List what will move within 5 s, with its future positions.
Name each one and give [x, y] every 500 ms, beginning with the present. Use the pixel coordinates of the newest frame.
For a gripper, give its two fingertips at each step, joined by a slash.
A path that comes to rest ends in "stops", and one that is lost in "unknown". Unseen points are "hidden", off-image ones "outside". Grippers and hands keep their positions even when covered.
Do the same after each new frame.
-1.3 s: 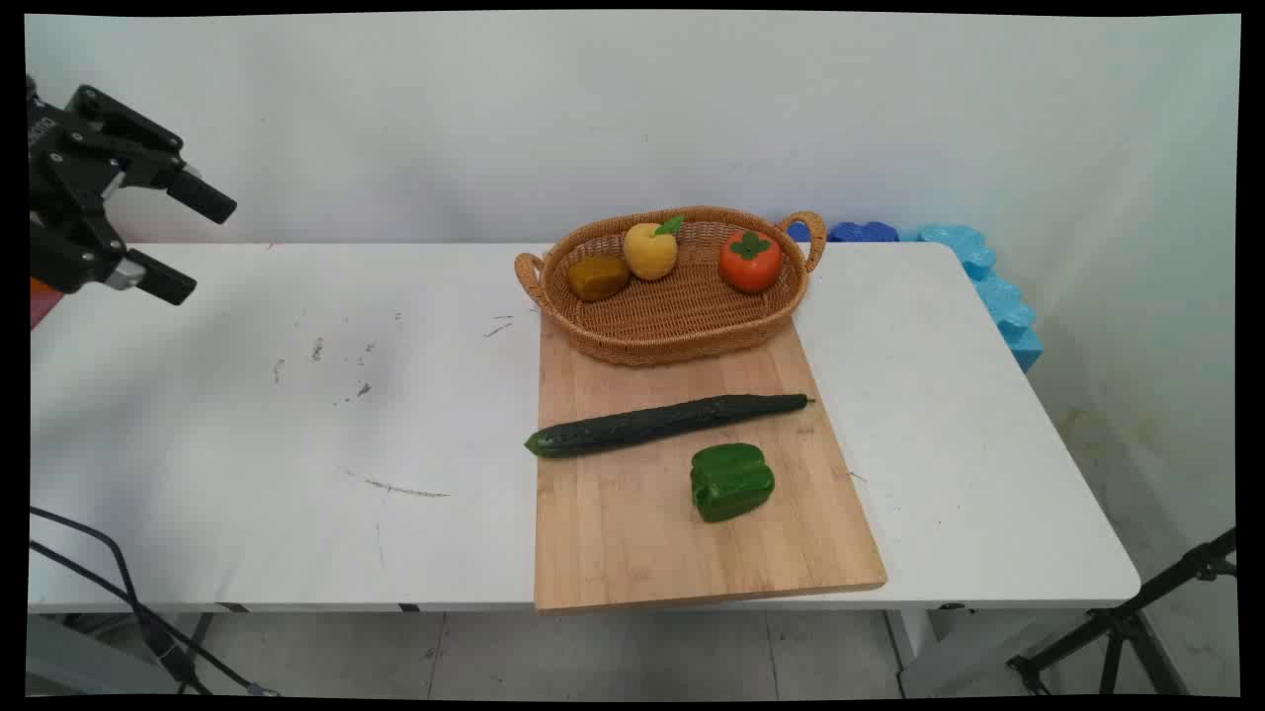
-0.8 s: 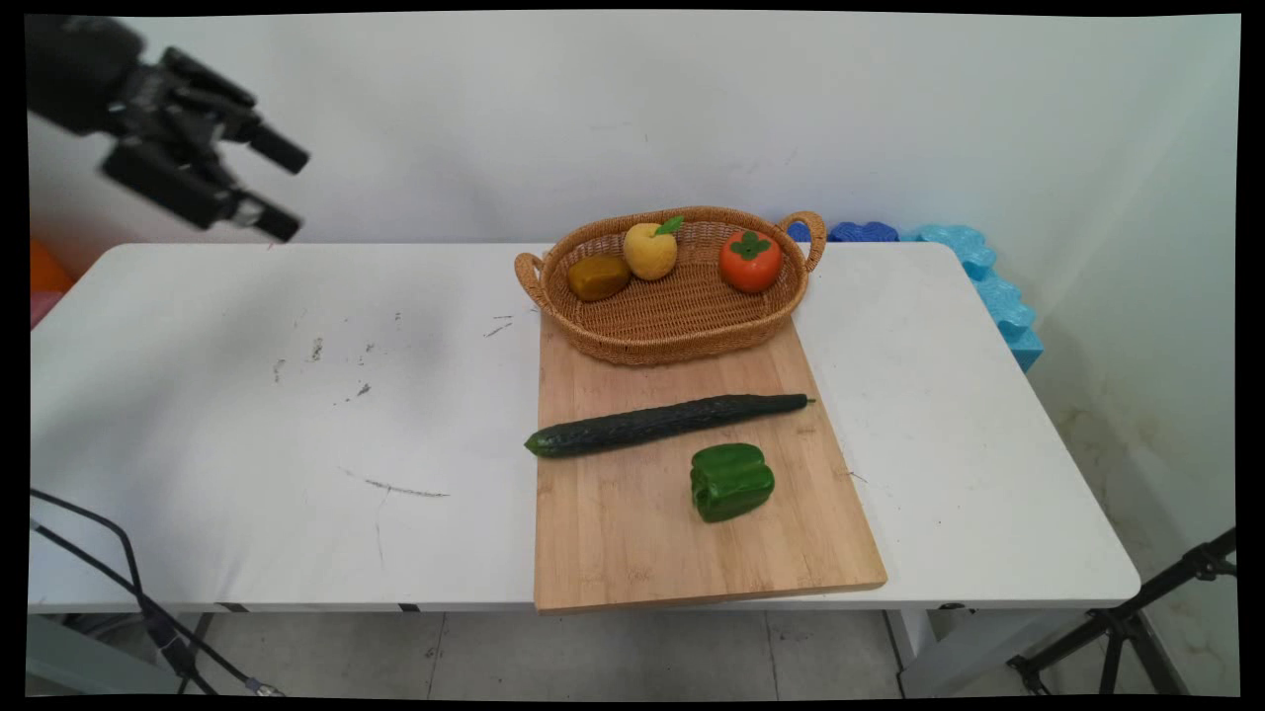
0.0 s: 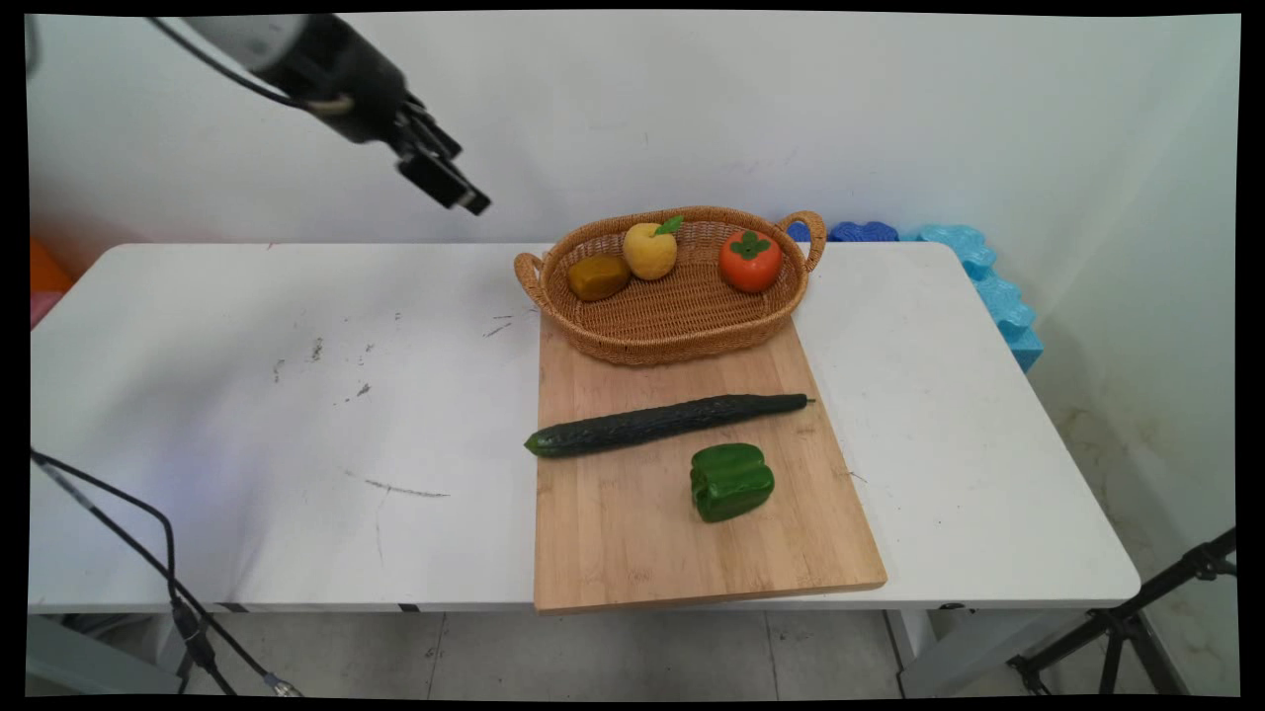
brown kiwi: [599, 277] [599, 277] [599, 277] [600, 277] [602, 278] [604, 280] [603, 250] [597, 220] [580, 249] [556, 342] [566, 412]
black two-finger gripper: [470, 192]/[484, 205] [530, 216]/[540, 234] [576, 237]/[584, 260] [595, 249]/[603, 278] [603, 256]/[611, 281] [610, 262]/[618, 285] [613, 235]/[621, 255] [608, 207]/[616, 225] [592, 233]/[600, 256] [568, 322]/[576, 354] [575, 390]/[583, 426]

